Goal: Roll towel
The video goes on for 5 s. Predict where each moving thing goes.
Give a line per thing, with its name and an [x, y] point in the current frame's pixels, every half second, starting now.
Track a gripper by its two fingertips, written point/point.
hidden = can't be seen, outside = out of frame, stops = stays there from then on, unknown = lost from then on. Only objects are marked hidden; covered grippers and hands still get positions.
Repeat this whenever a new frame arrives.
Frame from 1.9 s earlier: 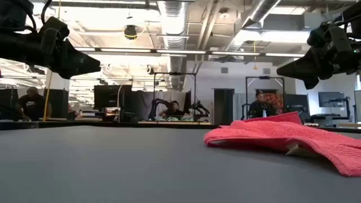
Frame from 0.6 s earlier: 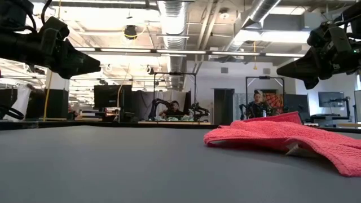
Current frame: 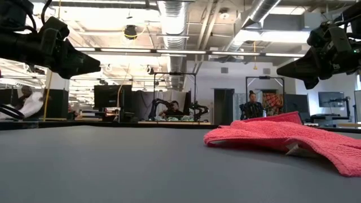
robot's left gripper: [100, 69]/[100, 65] [100, 69]/[100, 65] [100, 69]/[100, 65] [100, 69]/[100, 65] [100, 69]/[100, 65] [100, 69]/[100, 65] [100, 69]/[100, 65] [99, 73]/[100, 59] [96, 49]/[88, 31] [105, 57]/[95, 42] [118, 65]/[109, 51]
robot's right gripper: [280, 77]/[280, 78] [280, 77]/[280, 78] [280, 77]/[280, 78] [280, 77]/[280, 78] [280, 77]/[280, 78] [280, 77]/[280, 78] [280, 77]/[280, 78] [279, 68]/[278, 70] [273, 59]/[273, 62] [275, 91]/[273, 92] [291, 121]/[286, 117]

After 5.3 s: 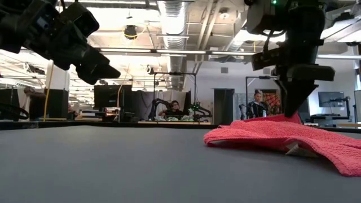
pink towel: [290, 141] [271, 123] [218, 93] [194, 89] [194, 92] [194, 89] [187, 71] [164, 43] [165, 66] [164, 63] [154, 68]
robot's left gripper: [120, 74]/[110, 63] [127, 63]/[120, 51] [128, 50]/[118, 37] [142, 68]/[143, 64] [160, 101]/[164, 103] [168, 98]/[169, 98] [159, 32]/[159, 32] outside [103, 10]/[103, 10] outside outside
robot's right gripper: [290, 123]/[287, 120] [246, 63]/[246, 63] outside [201, 6]/[201, 6] [199, 10]/[199, 10] [201, 12]/[201, 12] outside [203, 1]/[203, 1] [218, 23]/[218, 23] outside outside

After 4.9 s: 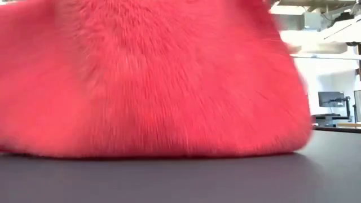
pink towel: [147, 65] [161, 53] [146, 64] [120, 102] [108, 116] [105, 121] [103, 128] [102, 134] [109, 134] [141, 138] [148, 144]
robot's left gripper: outside outside [53, 62]/[53, 62] outside [31, 78]/[31, 78] [56, 109]/[56, 109] [68, 108]/[68, 108] [78, 104]/[73, 104] [58, 136]/[47, 139] [94, 111]/[89, 113] [87, 111]/[80, 111]
robot's right gripper: outside outside [217, 76]/[217, 77] [236, 167]/[235, 167] [189, 87]/[189, 87] [186, 107]/[186, 107] [189, 117]/[190, 116] [200, 120]/[204, 117] [184, 142]/[188, 140] [195, 153]/[199, 152] [192, 134]/[195, 132]

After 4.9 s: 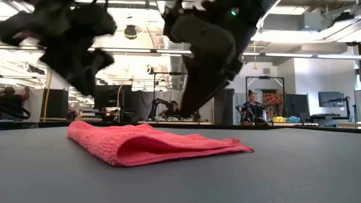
pink towel: [150, 144] [124, 145] [91, 144] [90, 143] [87, 139] [88, 134] [89, 135] [94, 136] [93, 136] stops
robot's left gripper: [95, 99]/[88, 99] [99, 126]/[94, 128] [128, 104]/[124, 102] [88, 144]/[78, 145] [81, 141]/[72, 144] [88, 86]/[80, 85] [66, 118]/[54, 116] [3, 154]/outside [4, 110]/outside [2, 115]/outside outside
robot's right gripper: [183, 125]/[187, 124] [178, 149]/[185, 150] [166, 120]/[171, 119] [161, 130]/[165, 129] [167, 147]/[168, 147] [171, 118]/[172, 118] [185, 127]/[186, 127] [201, 138]/[205, 137] [198, 135]/[203, 134] [180, 120]/[183, 118] [178, 124]/[179, 120]

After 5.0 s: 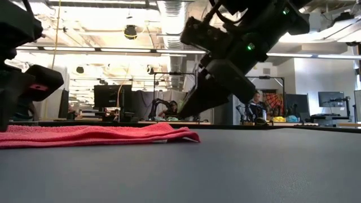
pink towel: [91, 136] [91, 136] [91, 136] [91, 136] [91, 136] [91, 136] [91, 136] [85, 131] [81, 124] [86, 125] [90, 136]
robot's right gripper: [177, 123]/[178, 119] [174, 133]/[174, 128] [177, 137]/[176, 131] [179, 139]/[178, 137] [178, 137]/[178, 137] [178, 137]/[178, 137] [178, 137]/[178, 137] [169, 126]/[169, 125] [180, 116]/[180, 116] [182, 119]/[182, 118] [188, 126]/[187, 122]

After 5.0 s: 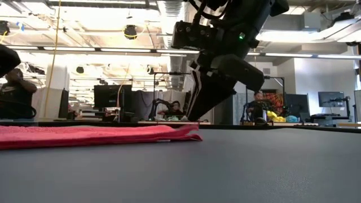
pink towel: [90, 136] [90, 136] [92, 136] [110, 134] [117, 133] stops
robot's left gripper: outside [12, 115]/outside [22, 139]/[14, 140] [4, 103]/outside [39, 69]/[28, 65] [34, 111]/[24, 110] [52, 103]/[42, 104] [61, 102]/[38, 110] [66, 121]/[46, 133] [70, 126]/[48, 139] [66, 139]/[53, 145]
robot's right gripper: [188, 126]/[187, 122] [167, 116]/[170, 115] [166, 148]/[168, 144] [170, 134]/[172, 131] [161, 94]/[163, 93] [119, 94]/[123, 93] [99, 106]/[106, 104] [100, 107]/[106, 104] [118, 130]/[122, 125] [110, 155]/[113, 145] [114, 140]/[118, 131]

